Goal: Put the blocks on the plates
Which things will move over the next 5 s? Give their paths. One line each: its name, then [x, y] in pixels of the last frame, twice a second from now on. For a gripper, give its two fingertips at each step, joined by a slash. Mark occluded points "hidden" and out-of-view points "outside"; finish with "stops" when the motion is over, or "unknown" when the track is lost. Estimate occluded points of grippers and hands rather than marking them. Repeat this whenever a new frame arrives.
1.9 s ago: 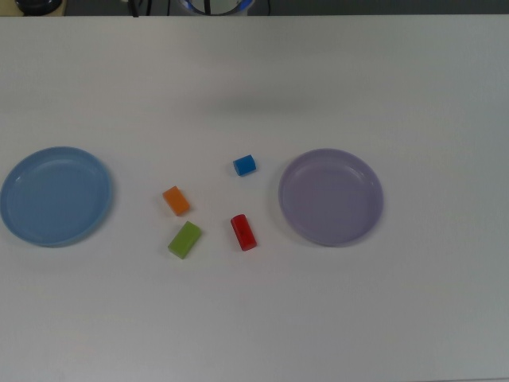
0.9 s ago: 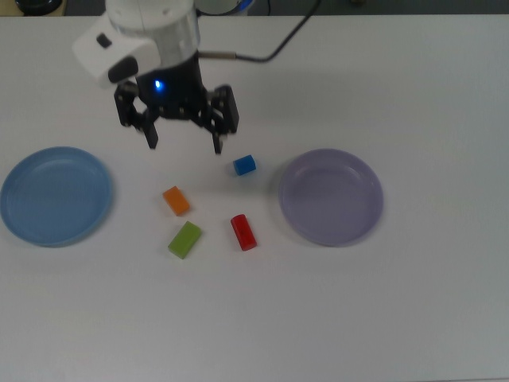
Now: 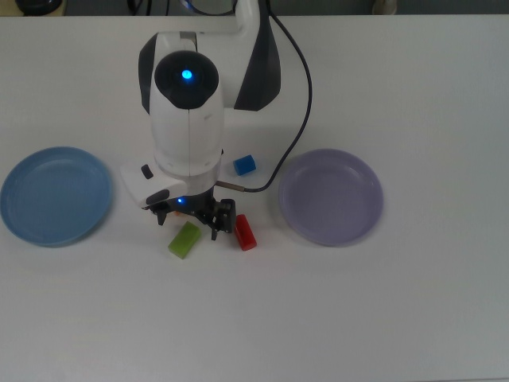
green rectangular block: [185, 240] [185, 240] [182, 241] [179, 244] [90, 228] [47, 215] [55, 213] stops
gripper: [164, 221]/[212, 235] [160, 229]/[207, 242] [168, 237]/[194, 244] [171, 241]/[188, 245] [75, 224]/[92, 232] [40, 206]/[57, 215] [35, 203]/[71, 221] [70, 203]/[123, 211] [148, 180]/[198, 176] [149, 192]/[194, 185] [156, 197]/[184, 191]

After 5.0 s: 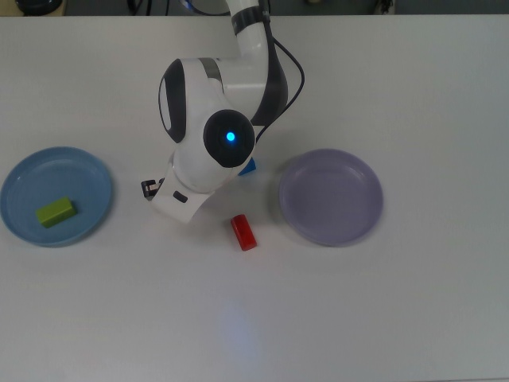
orange rectangular block: hidden hidden [113, 198] [74, 192] [76, 188] stops
red cylinder block: [243, 232] [243, 232] [243, 232] [243, 232] [243, 232] [243, 232] [243, 232] [243, 232] [245, 233] [255, 235] [298, 228]
gripper: [157, 197]/[183, 192] [160, 197]/[177, 194] [114, 193]/[133, 193] [56, 177]/[75, 179] [52, 181]/[91, 184] [105, 190]/[158, 190] [189, 209]/[238, 203] [217, 225]/[262, 218] [230, 228]/[254, 224] [240, 234]/[256, 231] [302, 223]/[317, 218]

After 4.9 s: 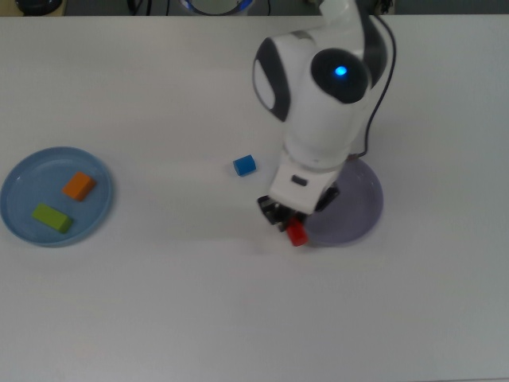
red cylinder block: [294, 229] [308, 226] [316, 223] stops
short blue cylinder block: [244, 166] [244, 166] [244, 166] [244, 166] [244, 166] [243, 168] [244, 179] [248, 191] [248, 191] [248, 191] [243, 194]
gripper: [281, 228]/[298, 223] [308, 222]/[322, 217] [293, 219]/[329, 209] [229, 163]/[272, 152] [216, 167]/[254, 155] [215, 169]/[247, 157] [228, 168]/[242, 162] [244, 174]/[257, 169] [239, 192]/[269, 180] [230, 195]/[266, 181] [224, 197]/[250, 187]

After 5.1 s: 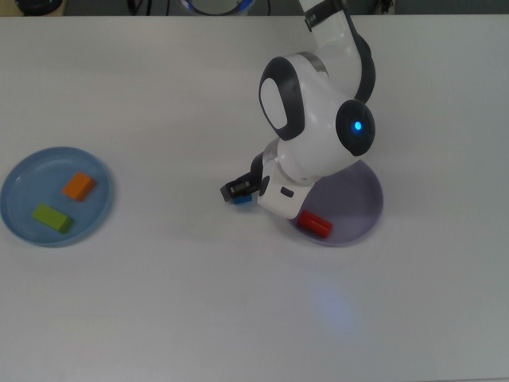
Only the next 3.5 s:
short blue cylinder block: [242, 195] [244, 197] [283, 191] [299, 192] [298, 195] [303, 193] stops
gripper: [225, 197]/[249, 188] [230, 197]/[245, 191] [263, 193]/[278, 187] [294, 187]/[309, 180] [288, 190]/[311, 180] [283, 169]/[321, 159] [217, 150]/[272, 149] [170, 114]/[230, 119]

